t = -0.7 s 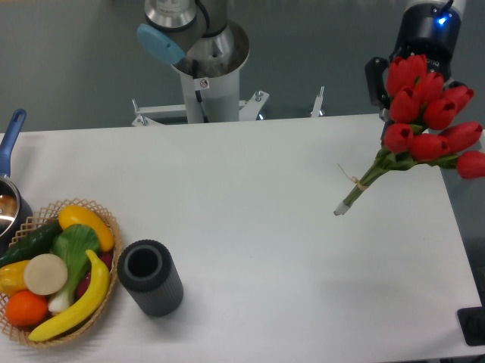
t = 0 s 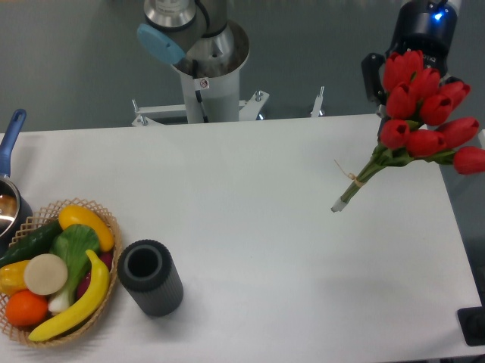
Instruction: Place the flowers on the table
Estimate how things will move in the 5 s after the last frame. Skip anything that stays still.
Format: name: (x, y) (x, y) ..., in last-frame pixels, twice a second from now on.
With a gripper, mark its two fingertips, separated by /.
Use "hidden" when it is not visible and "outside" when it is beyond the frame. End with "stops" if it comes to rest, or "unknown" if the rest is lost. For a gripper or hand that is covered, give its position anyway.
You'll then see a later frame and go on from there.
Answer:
red tulip bouquet: (415, 132) (393, 143) (371, 155) (349, 166) (324, 173) (305, 183) (295, 196) (287, 210) (279, 218) stops
gripper: (407, 141)/(382, 134) (399, 141)/(374, 133) (391, 139)/(368, 137) (345, 164)/(325, 162) (327, 164)/(309, 161) (314, 169)/(298, 166) (308, 182)/(293, 178) (299, 197)/(284, 192) (292, 207)/(277, 201) (320, 210)/(280, 197) (376, 184)/(329, 176)

